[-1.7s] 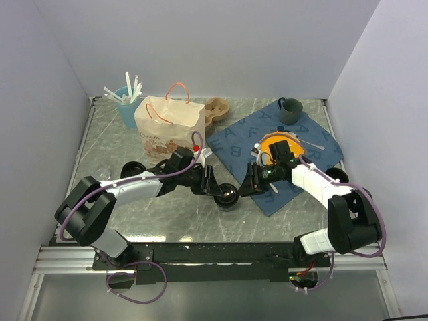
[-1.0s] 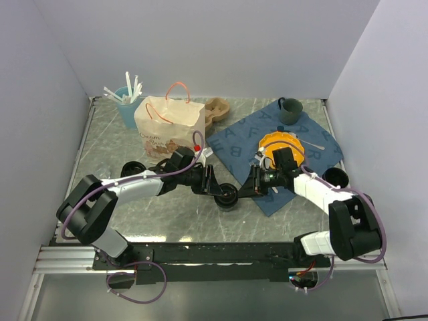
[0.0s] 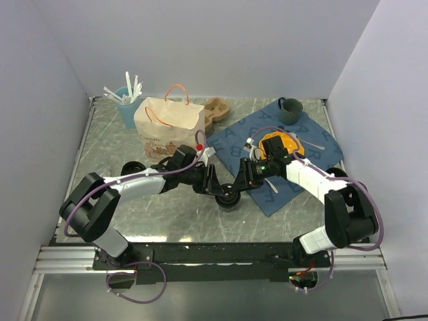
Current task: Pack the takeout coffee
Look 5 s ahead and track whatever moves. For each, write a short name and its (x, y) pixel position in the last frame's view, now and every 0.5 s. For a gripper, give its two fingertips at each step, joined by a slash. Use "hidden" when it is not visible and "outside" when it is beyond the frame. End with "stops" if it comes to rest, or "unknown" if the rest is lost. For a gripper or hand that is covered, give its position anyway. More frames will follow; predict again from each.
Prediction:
robot's right gripper: (231, 189)/(237, 190) (231, 190)/(238, 191) (235, 189)/(241, 190) (237, 192)/(240, 193) (236, 193)/(238, 194) (238, 193)/(242, 195) (243, 197)/(246, 199) (243, 194)/(246, 195) (241, 190)/(243, 192) stops

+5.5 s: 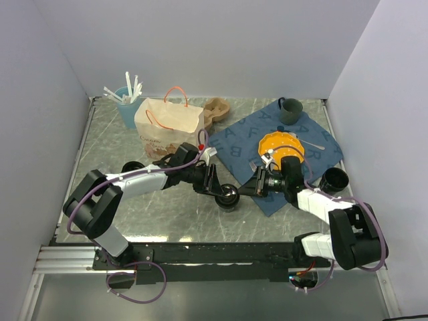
robot's right gripper: (237, 191)/(238, 192) (237, 192)/(238, 193) (239, 184)/(242, 186) (239, 185)/(243, 186) (238, 184)/(241, 186) (238, 187)/(240, 188) (238, 188)/(240, 189) (238, 191)/(238, 191) (240, 182)/(244, 185) (246, 195)/(250, 198) (242, 198)/(245, 201)

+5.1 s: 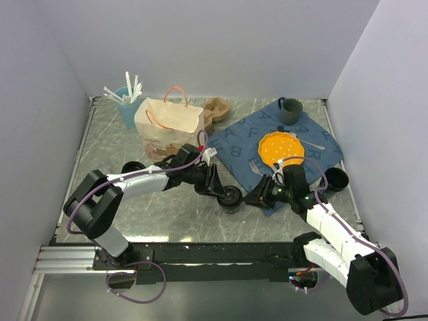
robot's left gripper: (218, 199)/(224, 198) (220, 198)/(225, 198) (219, 199)/(225, 198) (219, 199)/(225, 198) (219, 199)/(224, 198) (220, 198)/(226, 197) (219, 198)/(226, 197) (219, 198)/(225, 197) (218, 197)/(226, 196) (212, 197)/(226, 196) (213, 190)/(230, 189)
robot's right gripper: (242, 198)/(245, 201) (244, 196)/(247, 198) (242, 197)/(244, 199) (241, 198)/(242, 199) (240, 197)/(241, 198) (244, 194)/(248, 196) (242, 190)/(244, 192) (240, 189)/(240, 190) (244, 187)/(248, 189) (247, 188)/(251, 190) (247, 188)/(252, 190)

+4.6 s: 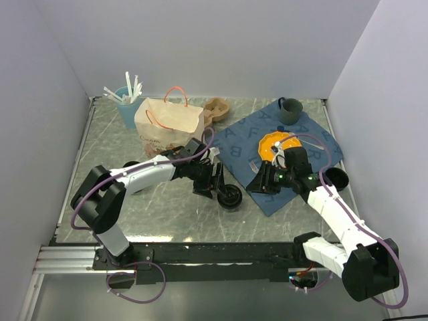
robot's left gripper: (212, 197)/(226, 196) (213, 188)/(230, 188) (205, 189)/(216, 190) (209, 193)/(219, 193) (211, 195)/(219, 196) (210, 182)/(227, 185) (199, 176)/(219, 179) (177, 177)/(199, 179) (167, 174)/(189, 175) stops
robot's right gripper: (247, 188)/(252, 190) (247, 188)/(252, 189) (236, 183)/(237, 184) (233, 189)/(234, 190) (232, 188)/(232, 189) (230, 179)/(234, 180) (227, 185)/(243, 183) (217, 194)/(238, 187) (221, 199)/(240, 191) (223, 200)/(240, 194) (238, 203)/(255, 199)

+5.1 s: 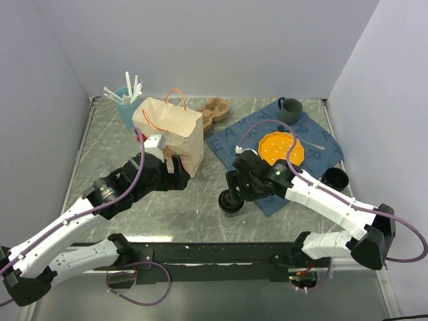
black lidded coffee cup: (231, 203) (231, 203) (230, 203) (234, 203) (243, 204) (283, 204) (307, 204) (312, 204) stops
robot's left gripper: (165, 175)/(188, 175) (161, 174)/(185, 174) (160, 175)/(184, 175) (158, 174)/(182, 175) (159, 174)/(182, 174) (160, 172)/(184, 174) (161, 173)/(185, 174) (161, 172)/(184, 173) (154, 156)/(179, 150) (160, 142)/(179, 136) (239, 163)/(252, 165)
robot's right gripper: (232, 201)/(252, 196) (222, 199)/(243, 192) (221, 202)/(241, 194) (223, 202)/(243, 195) (234, 202)/(255, 198) (278, 196)/(300, 201) (302, 192)/(317, 201) (302, 186)/(319, 195) (279, 160)/(300, 164) (288, 163)/(308, 168) (310, 191)/(312, 192)

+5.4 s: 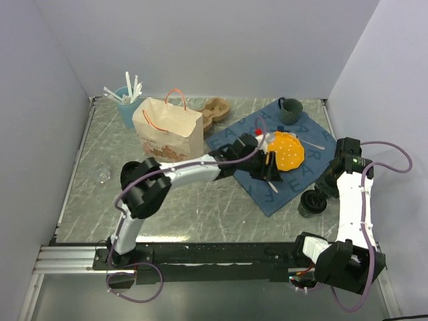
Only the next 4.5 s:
robot's left gripper: (273, 179)/(282, 181) (299, 193)/(305, 196) (296, 195)/(302, 197) (300, 193)/(303, 194) (302, 193)/(304, 194) (297, 191)/(302, 192) (294, 193)/(299, 194) (295, 194)/(301, 196) (298, 196)/(302, 198) (301, 195)/(302, 195)

